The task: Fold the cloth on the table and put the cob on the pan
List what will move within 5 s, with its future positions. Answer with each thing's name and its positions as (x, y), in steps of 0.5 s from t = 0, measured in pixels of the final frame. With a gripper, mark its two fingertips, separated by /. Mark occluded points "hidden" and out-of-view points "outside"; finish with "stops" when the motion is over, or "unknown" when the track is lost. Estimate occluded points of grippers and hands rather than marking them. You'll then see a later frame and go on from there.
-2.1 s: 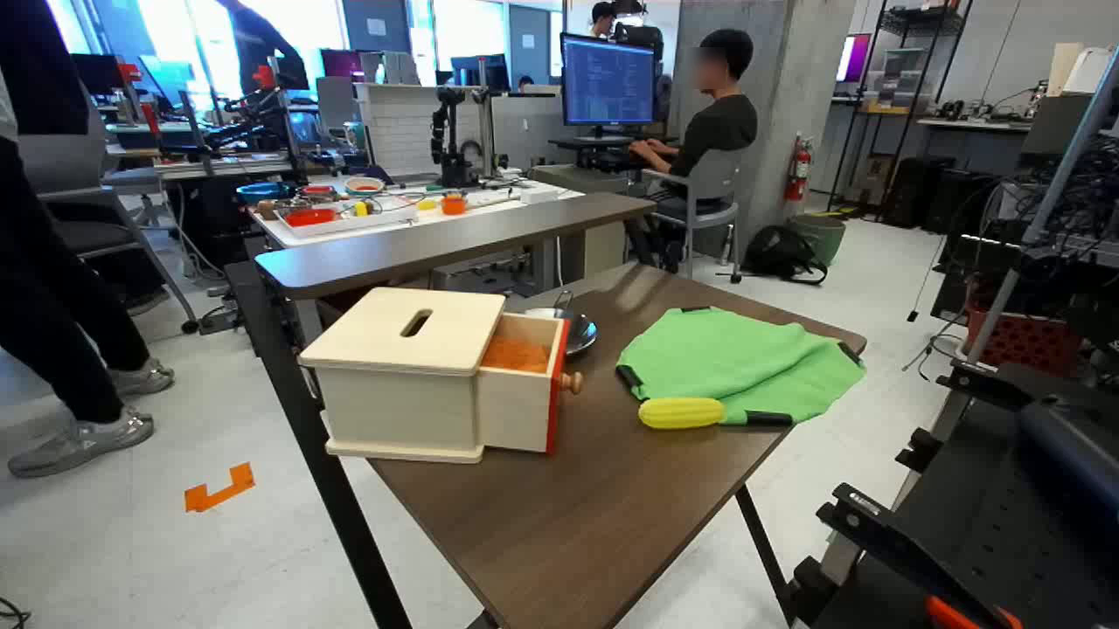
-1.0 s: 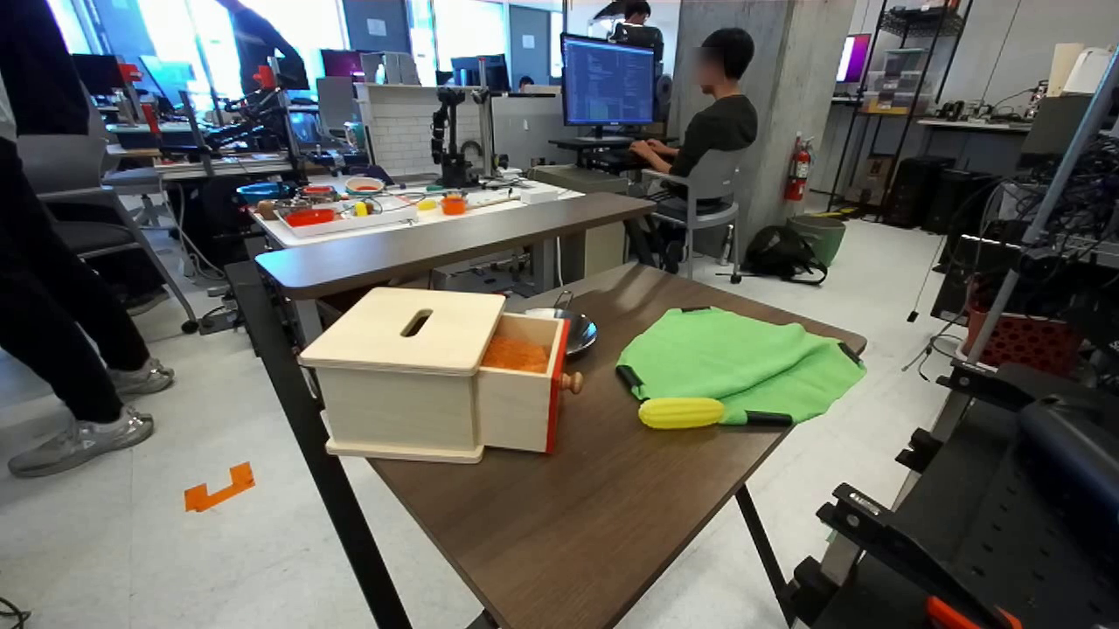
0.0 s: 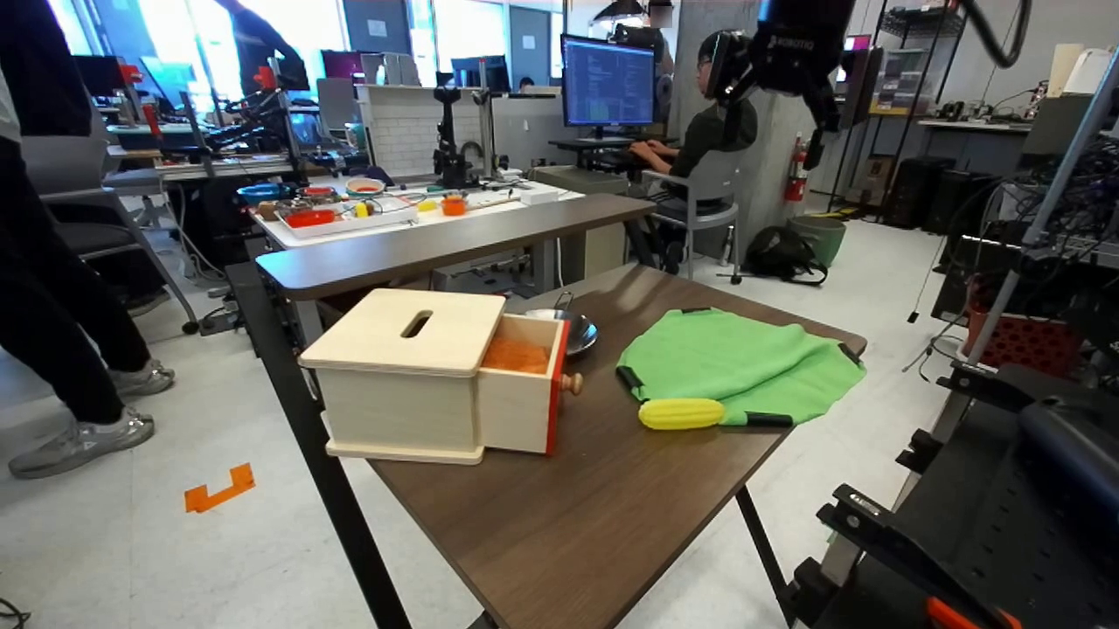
green cloth: (738, 363) (738, 363) (738, 363) (738, 363) (738, 363) (737, 362) (729, 343) (720, 323) (713, 312) (713, 322) (713, 332)
gripper: (806, 165)/(731, 144) (766, 218)/(727, 188) (730, 269)/(709, 238) (707, 301)/(689, 273) (703, 313)/(684, 287) (700, 325)/(685, 306) (694, 318)/(691, 314) (705, 291)/(705, 290) (693, 249)/(692, 248) (682, 294)/(681, 293) (709, 349)/(708, 348)

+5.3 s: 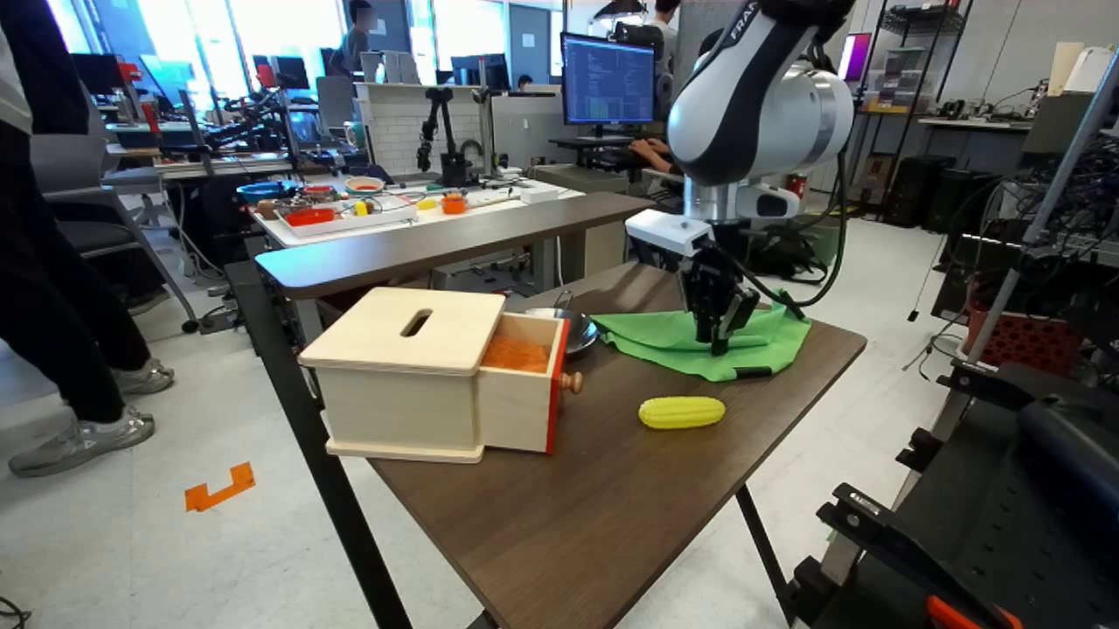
yellow corn cob: (682, 412) (682, 412) (682, 412) (682, 412) (682, 412) (681, 412) (671, 402) (656, 361) (640, 320) (624, 282) (589, 295)
gripper: (718, 353)/(705, 345) (737, 310)/(700, 291) (753, 299)/(693, 277) (752, 385)/(685, 348) (748, 423)/(697, 377) (733, 441)/(699, 402) (693, 413)/(681, 396) (681, 349)/(671, 334) (679, 285)/(670, 272) (642, 293)/(633, 281) (598, 305)/(591, 293)

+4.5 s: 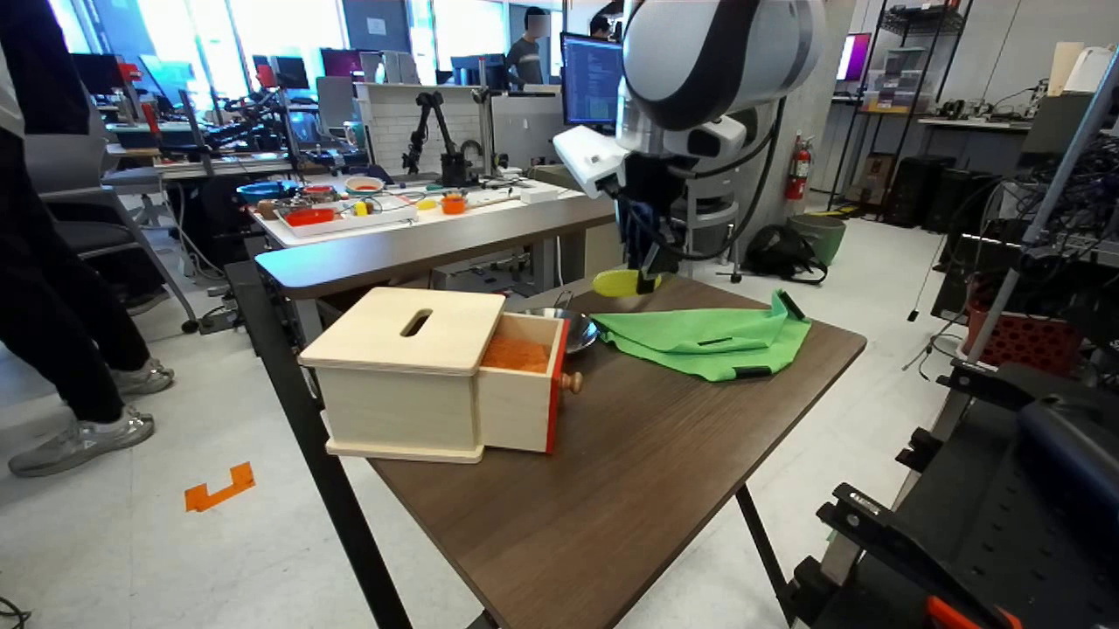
yellow corn cob: (626, 281) (592, 294) (557, 308) (552, 328) stops
gripper: (644, 291)/(636, 279) (601, 305)/(593, 293) (574, 314)/(567, 302) (567, 329)/(554, 310) (569, 325)/(549, 294) (594, 303)/(572, 274) (654, 339)/(621, 308) (780, 413)/(728, 373) (825, 394)/(769, 356) (815, 379)/(761, 342) (795, 383)/(746, 348)

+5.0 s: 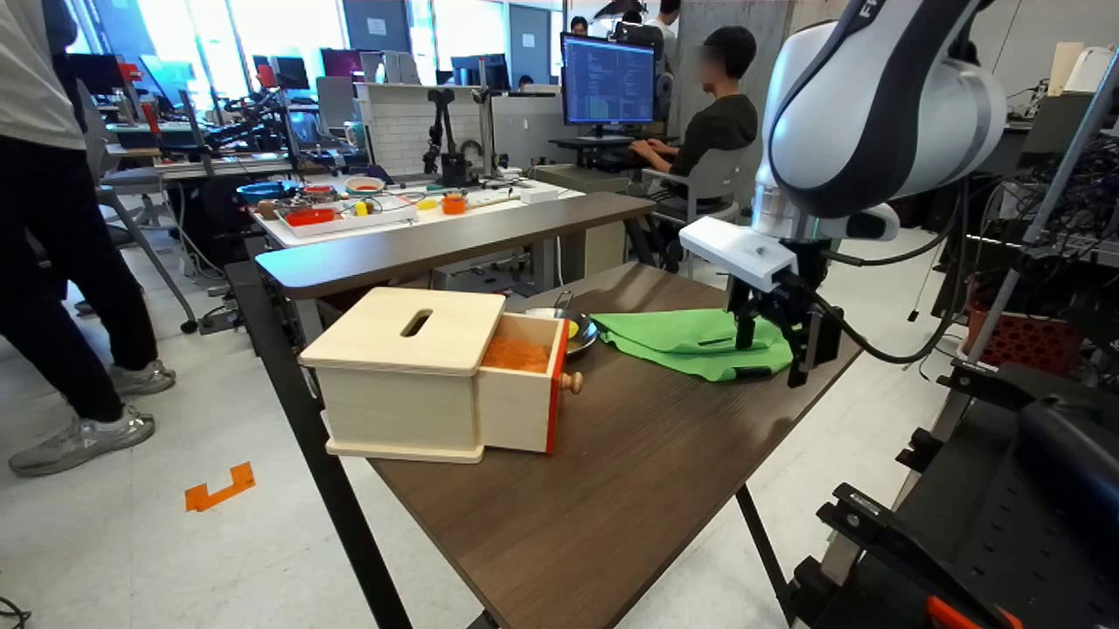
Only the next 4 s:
gripper: (795, 383)/(746, 348) (772, 393)/(745, 373) (755, 373)/(753, 372) (757, 304)/(756, 303) (759, 295)/(757, 294) (749, 317)/(748, 316) (747, 327)/(743, 324) (754, 298)/(731, 281) (783, 246)/(739, 220)

